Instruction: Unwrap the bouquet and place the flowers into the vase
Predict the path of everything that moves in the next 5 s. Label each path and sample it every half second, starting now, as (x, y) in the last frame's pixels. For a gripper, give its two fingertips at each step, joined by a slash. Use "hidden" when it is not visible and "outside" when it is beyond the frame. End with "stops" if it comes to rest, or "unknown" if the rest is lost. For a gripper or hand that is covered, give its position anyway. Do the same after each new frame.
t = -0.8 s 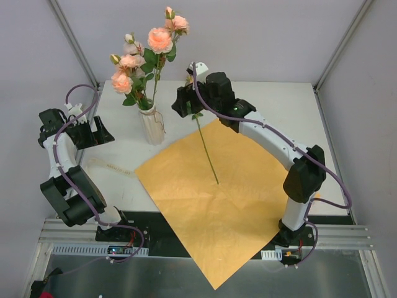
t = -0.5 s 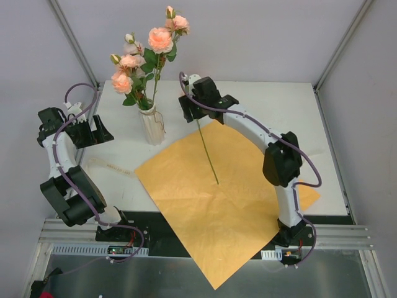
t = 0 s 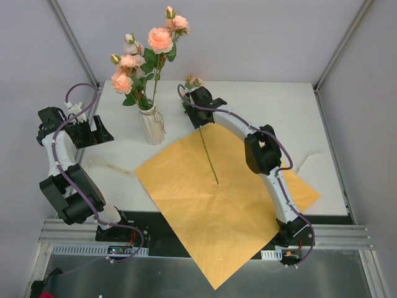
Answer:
peach rose stem: (200, 126) (200, 126) (200, 126) (208, 121) (217, 121) (231, 147) (234, 153) (234, 153) (234, 153) (240, 112) (228, 73)
robot's right gripper: (197, 125)/(206, 120) (198, 127)/(205, 124) (200, 131)/(203, 129) (202, 131)/(203, 131) (217, 105)/(218, 105) (229, 83)/(229, 83) (223, 140)/(235, 139) (228, 142)/(237, 141) (232, 143)/(237, 142) (235, 136)/(235, 136) (236, 72)/(236, 71)

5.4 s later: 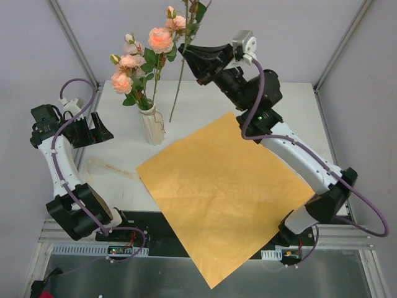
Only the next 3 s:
peach rose stem: (186, 46) (155, 39) (140, 49) (129, 60) (135, 79) (143, 90) (147, 90)
robot's left gripper: (93, 140)/(112, 135) (95, 139)/(113, 134) (95, 140)/(114, 136) (95, 140)/(114, 136) (95, 140)/(114, 136) (95, 138)/(115, 135) (105, 147)/(123, 144)
robot's right gripper: (181, 46)/(181, 45) (149, 38)/(150, 38) (144, 41)/(145, 41) (135, 83)/(146, 71) (149, 84)/(162, 75) (185, 121)/(204, 111) (211, 132)/(232, 124)

